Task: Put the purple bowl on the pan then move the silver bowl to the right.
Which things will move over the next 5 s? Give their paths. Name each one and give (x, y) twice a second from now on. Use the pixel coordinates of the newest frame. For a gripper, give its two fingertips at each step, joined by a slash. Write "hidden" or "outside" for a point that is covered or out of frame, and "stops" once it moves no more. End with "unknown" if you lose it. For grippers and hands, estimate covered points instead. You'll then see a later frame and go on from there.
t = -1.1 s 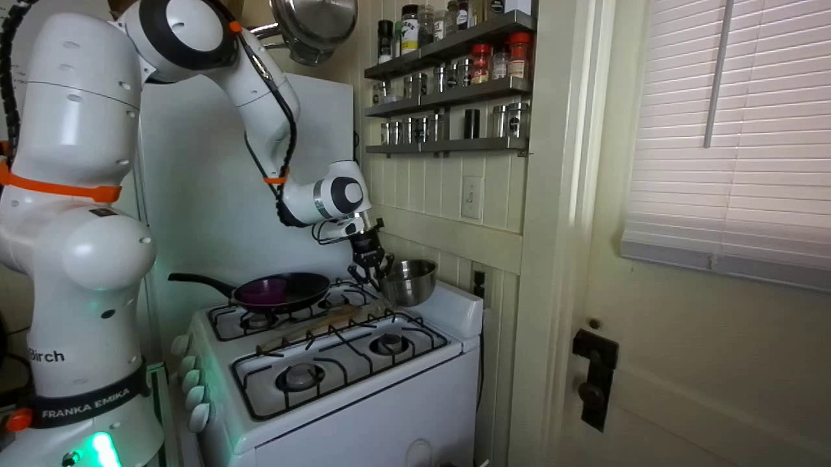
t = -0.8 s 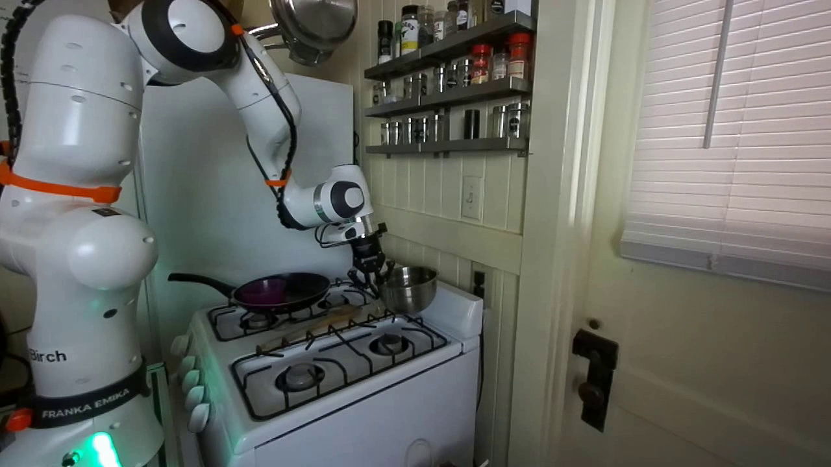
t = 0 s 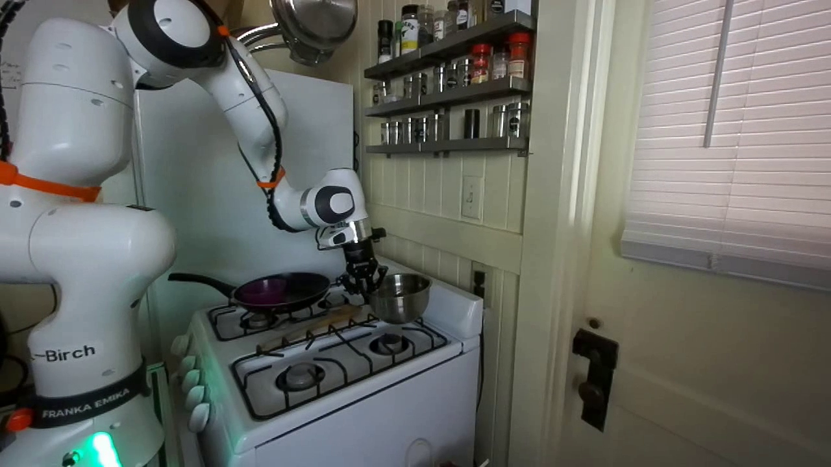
silver bowl: (399, 298) (391, 300) (389, 291) (377, 287) (373, 287) (371, 291) (372, 295) (374, 299) (379, 306) stops
gripper: (370, 305)/(372, 304) (360, 307)/(363, 307) (364, 298)/(366, 297) (347, 294)/(349, 293) (344, 294)/(347, 293) (342, 296)/(344, 296) (341, 299)/(344, 299) (344, 304)/(346, 304) (349, 308)/(352, 308) stops

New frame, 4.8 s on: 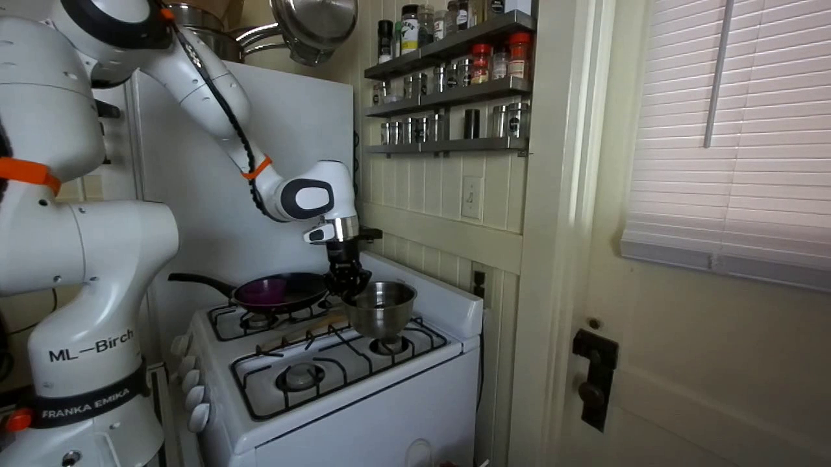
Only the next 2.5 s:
gripper: (349, 311)/(352, 311) (355, 311)/(357, 311) (358, 311)/(360, 312) (358, 310)/(368, 310) (351, 303)/(378, 304) (347, 287)/(373, 284)

